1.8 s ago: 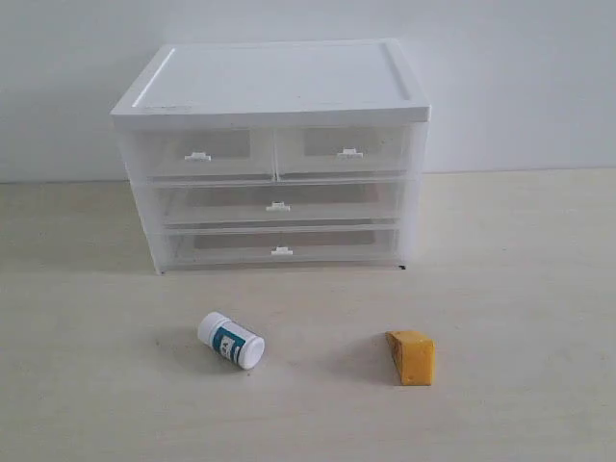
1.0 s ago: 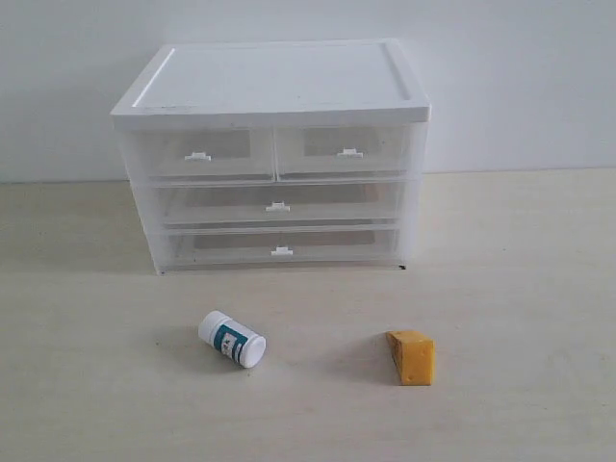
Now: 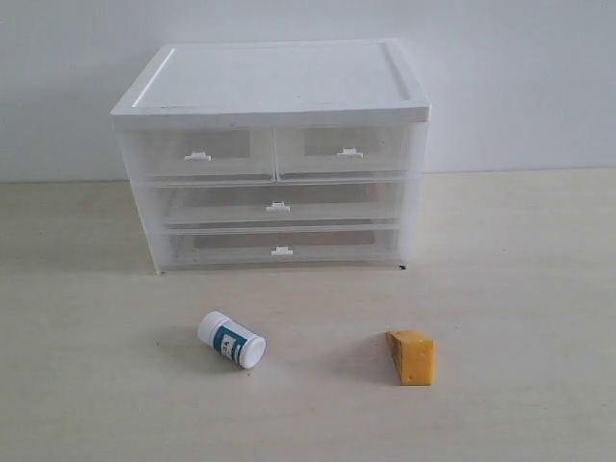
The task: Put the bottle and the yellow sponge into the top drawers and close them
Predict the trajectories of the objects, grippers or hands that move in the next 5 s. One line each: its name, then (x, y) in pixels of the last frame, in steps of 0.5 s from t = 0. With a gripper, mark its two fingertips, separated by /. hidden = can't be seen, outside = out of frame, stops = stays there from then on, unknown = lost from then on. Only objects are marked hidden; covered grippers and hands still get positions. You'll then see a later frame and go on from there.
small clear plastic drawer: (343, 145) (343, 145) (343, 145) (343, 145) (343, 145) (343, 145) (343, 145) (343, 145) (343, 145) (342, 146) (349, 157)
robot's left gripper: outside outside outside (113, 174)/(115, 172) (161, 164)/(163, 162) (170, 174)/(188, 162) (183, 161)/(199, 148) (195, 166)/(210, 154) stops
robot's right gripper: outside outside outside (490, 239)/(490, 239) (377, 183)/(377, 183) (352, 172)/(353, 179) (342, 143)/(344, 170) (343, 143)/(348, 168) (343, 153)/(344, 157) (341, 158)/(341, 159) (343, 176)/(343, 177)

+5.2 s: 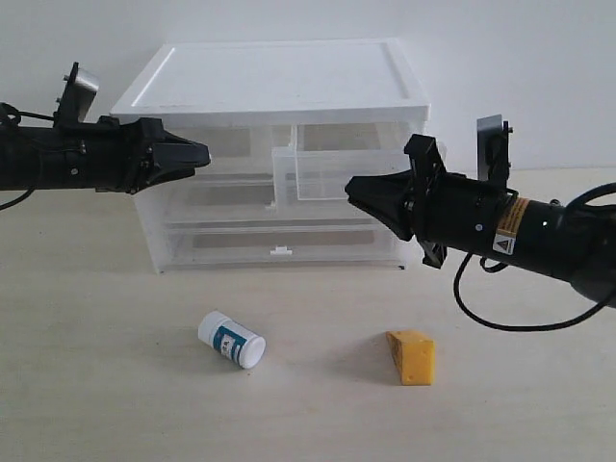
small clear plastic drawer: (353, 165) (360, 179) (355, 189) (355, 194) (355, 198) stops
yellow sponge wedge: (412, 357) (412, 357) (412, 357) (412, 357) (412, 357) (412, 357) (412, 357) (412, 357) (402, 350) (373, 397) (322, 333)
robot's right gripper: (348, 186)/(349, 188) (358, 210)/(359, 212) (349, 223)/(349, 225) (332, 235)/(343, 262) (356, 317)/(378, 331) (417, 326)/(449, 324) (405, 331)/(443, 328) (391, 348)/(429, 343) (382, 345)/(412, 340) (369, 381)/(394, 376) (315, 384)/(334, 377)

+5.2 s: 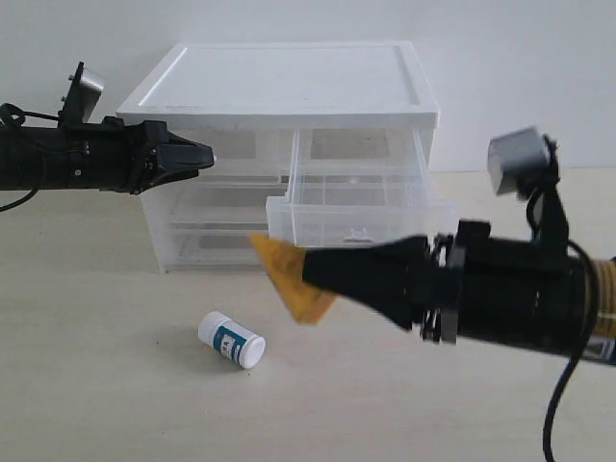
small clear plastic drawer: (358, 201) (358, 201) (359, 202) (360, 203) (360, 203) (361, 193) (362, 175) (362, 180) (361, 177) (360, 170) (357, 160)
yellow sponge wedge: (296, 277) (365, 143) (372, 190) (369, 219) (369, 219) (369, 205) (371, 181) (372, 187) (372, 187) hidden hidden
robot's right gripper: (309, 254)/(324, 258) (382, 99)/(409, 110) (355, 133)/(390, 145) (359, 115)/(399, 125) (364, 273)/(406, 268) (359, 282)/(407, 272) (324, 163)/(373, 158) (336, 230)/(384, 220) (339, 243)/(385, 231) (336, 204)/(381, 193) (342, 174)/(386, 165)

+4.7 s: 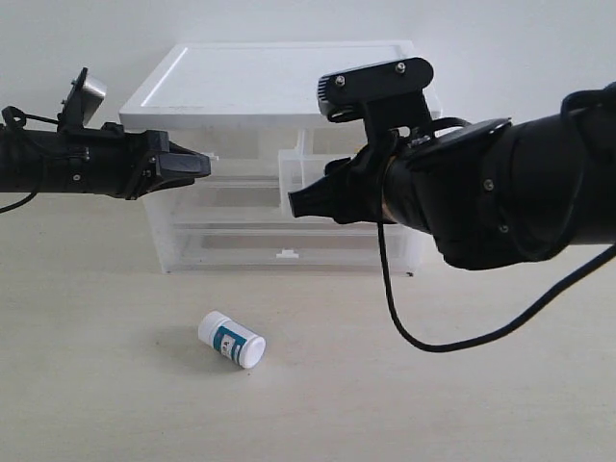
small clear plastic drawer: (359, 167) (356, 156) (354, 148) (358, 144) stops
robot's left gripper: (195, 174)/(211, 164) (195, 174)/(211, 165) (195, 174)/(211, 165) (195, 173)/(211, 163) (219, 183)/(229, 167) (215, 183)/(224, 167) (211, 182)/(222, 166) (209, 174)/(220, 157) (209, 175)/(219, 154) (228, 184)/(232, 161) (210, 171)/(213, 148)
robot's right gripper: (336, 187)/(381, 177) (359, 165)/(403, 160) (350, 148)/(392, 146) (329, 169)/(371, 165) (333, 221)/(374, 213) (332, 153)/(375, 146) (338, 147)/(380, 138) (353, 140)/(395, 135) (349, 141)/(389, 138) stops

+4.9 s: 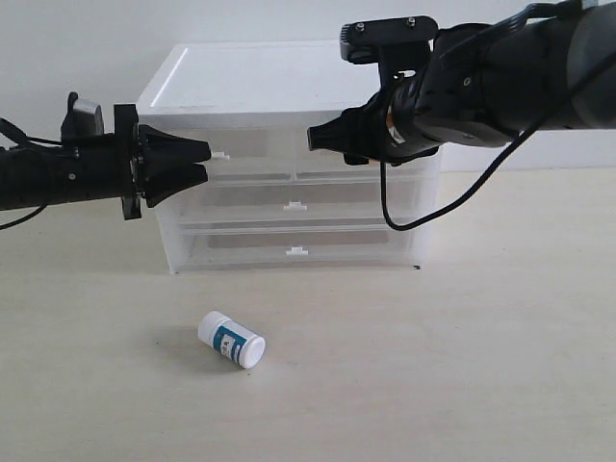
small clear plastic drawer: (221, 147) (221, 147) (221, 147) (219, 149) (216, 152) (212, 158) (206, 177) (203, 197) (201, 204) (197, 205) (196, 204)
robot's left gripper: (211, 173)/(214, 150) (210, 168)/(214, 145) (220, 163)/(222, 153) (221, 161)/(222, 158) (221, 167)/(222, 164) (207, 178)/(209, 174) (203, 213)/(204, 209) (203, 251)/(204, 248) (201, 258)/(202, 254) (187, 268)/(196, 243) (180, 268)/(188, 244)
robot's right gripper: (349, 143)/(389, 138) (348, 143)/(389, 137) (346, 142)/(386, 136) (343, 142)/(384, 136) (341, 141)/(382, 136) (339, 140)/(380, 135) (339, 140)/(380, 135) (338, 139)/(379, 134) (338, 140)/(378, 135) (336, 153)/(376, 146) (328, 238)/(368, 223)

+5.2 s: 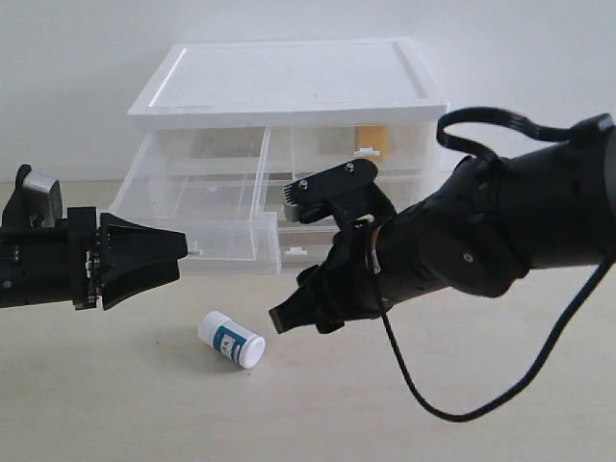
white bottle with teal label: (231, 340) (231, 340) (229, 340) (222, 339) (225, 338) (244, 335) (266, 325) (270, 325) (266, 325) (258, 331) (256, 319)
robot's right gripper: (303, 307)/(342, 287) (252, 341)/(289, 317) (213, 349)/(249, 322) (212, 364)/(247, 337) (221, 366)/(246, 347) (250, 361)/(262, 352) (254, 382)/(254, 382) (252, 384)/(296, 339) (257, 365)/(290, 322) (248, 371)/(278, 328) (226, 343)/(264, 311)

